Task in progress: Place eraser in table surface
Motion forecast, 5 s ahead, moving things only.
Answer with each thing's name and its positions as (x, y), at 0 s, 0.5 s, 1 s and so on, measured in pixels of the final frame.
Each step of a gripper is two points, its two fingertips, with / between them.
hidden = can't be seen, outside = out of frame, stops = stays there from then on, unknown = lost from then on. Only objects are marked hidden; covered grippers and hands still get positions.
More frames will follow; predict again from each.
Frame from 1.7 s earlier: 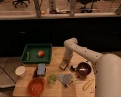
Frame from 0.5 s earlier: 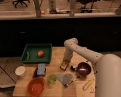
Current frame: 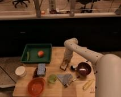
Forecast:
robot gripper: (63, 62)/(68, 64) (63, 62)/(68, 64) (62, 60)/(72, 64) (60, 59)/(73, 63) stops

